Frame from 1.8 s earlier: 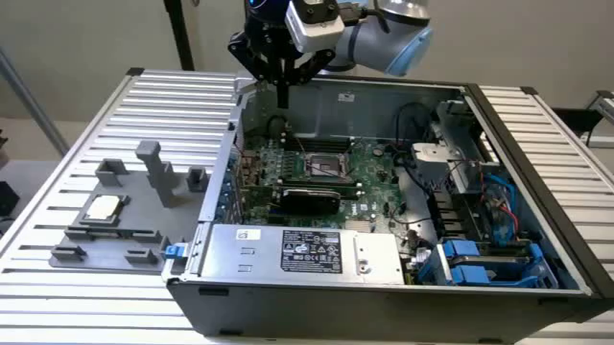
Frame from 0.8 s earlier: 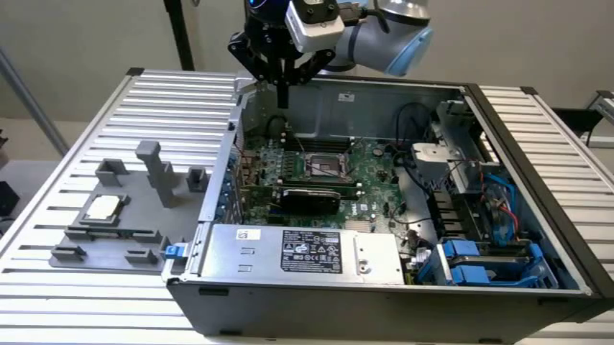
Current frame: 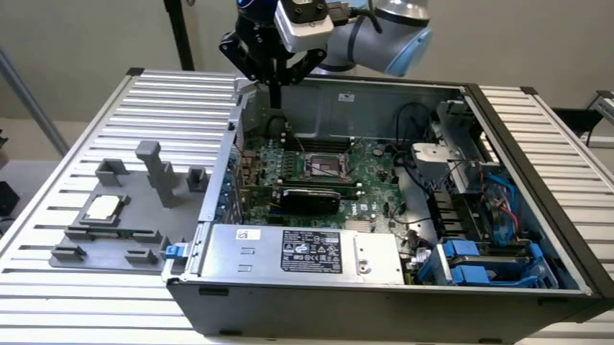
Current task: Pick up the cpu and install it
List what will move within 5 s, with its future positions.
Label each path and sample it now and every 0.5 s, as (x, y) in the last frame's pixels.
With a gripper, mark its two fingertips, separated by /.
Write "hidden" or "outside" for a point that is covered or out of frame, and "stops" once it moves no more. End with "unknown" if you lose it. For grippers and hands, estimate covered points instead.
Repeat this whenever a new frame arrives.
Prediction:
gripper: (279, 108)/(278, 108) (263, 108)/(262, 108) (246, 109)/(245, 109) (229, 110)/(228, 110) (212, 111)/(211, 111) (195, 111)/(194, 111) (178, 112)/(177, 112) (161, 113)/(160, 113) (144, 114)/(144, 114) (128, 118)/(128, 118) (113, 121)/(112, 121)

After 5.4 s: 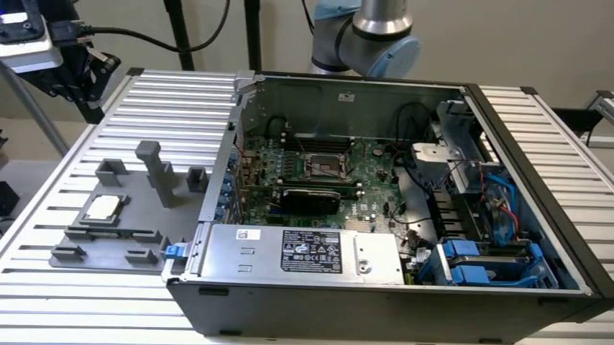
gripper: (100, 123)/(100, 123) (84, 125)/(84, 125) (68, 126)/(68, 126) (59, 127)/(59, 127) (59, 127)/(59, 127) (59, 127)/(59, 127) (60, 127)/(59, 127) (66, 127)/(53, 127) (73, 127)/(44, 125) (77, 128)/(41, 125) (80, 133)/(44, 131)

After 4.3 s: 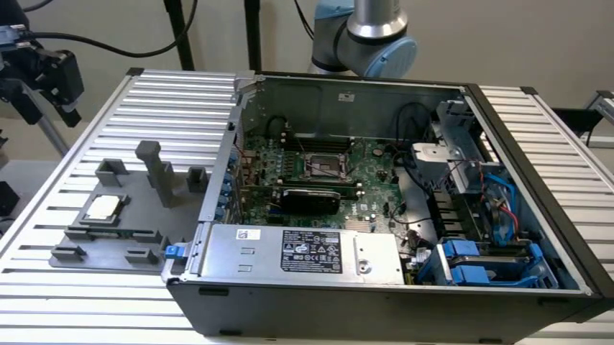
gripper: (75, 127)/(41, 124) (78, 131)/(43, 128) (81, 136)/(47, 134) (84, 141)/(50, 139) (87, 146)/(53, 143) (89, 151)/(56, 149) (91, 157)/(58, 154) (93, 162)/(60, 160) (95, 167)/(62, 165) (97, 172)/(65, 170) (100, 178)/(68, 175)

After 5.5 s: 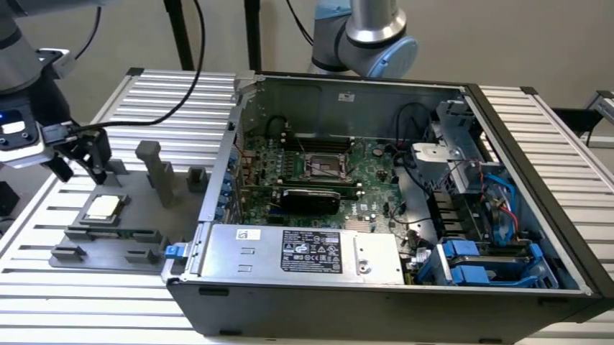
gripper: (103, 183)/(71, 180) (107, 187)/(72, 185) (111, 191)/(72, 189) (113, 195)/(75, 193) (115, 199)/(77, 196) (117, 202)/(80, 200) (119, 206)/(82, 203) (120, 208)/(84, 205) stops

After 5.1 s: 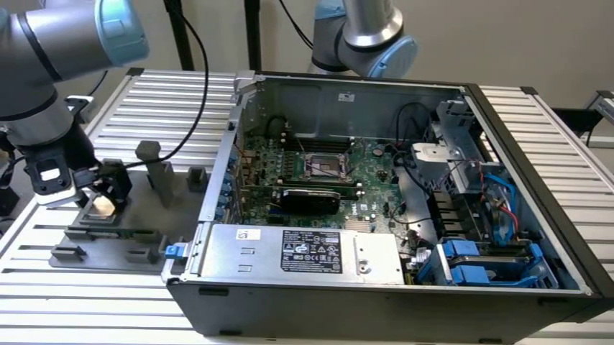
silver square CPU: (103, 207) (103, 207) (103, 207) (103, 207) (103, 207) (103, 207) (103, 207) (103, 207) (103, 207) (99, 202) (94, 197)

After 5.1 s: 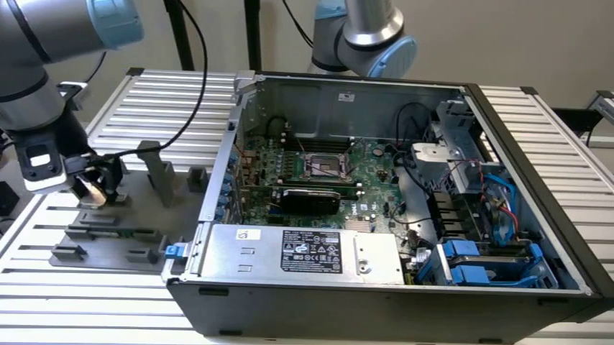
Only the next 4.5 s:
silver square CPU: (93, 196) (86, 188) (79, 180) (74, 171) (70, 161) (69, 149) (75, 137) (84, 125) (96, 114) (109, 104)
gripper: (114, 201)/(88, 199) (109, 193)/(82, 191) (103, 184)/(75, 182) (98, 175)/(69, 173) (94, 165)/(64, 162) (94, 154)/(63, 152) (99, 143)/(68, 140) (110, 131)/(77, 128) (121, 118)/(87, 116) (135, 110)/(100, 107)

